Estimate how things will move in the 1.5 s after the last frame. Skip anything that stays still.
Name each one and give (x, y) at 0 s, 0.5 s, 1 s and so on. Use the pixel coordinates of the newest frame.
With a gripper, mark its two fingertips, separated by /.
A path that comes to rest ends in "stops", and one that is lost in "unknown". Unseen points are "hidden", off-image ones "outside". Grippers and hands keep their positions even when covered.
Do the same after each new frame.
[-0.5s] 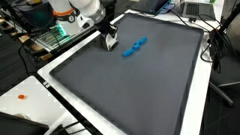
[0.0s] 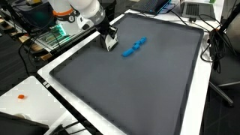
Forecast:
gripper: (112, 38)/(113, 38) (110, 37)/(115, 38) (105, 36)/(117, 37) (101, 30)/(116, 29)

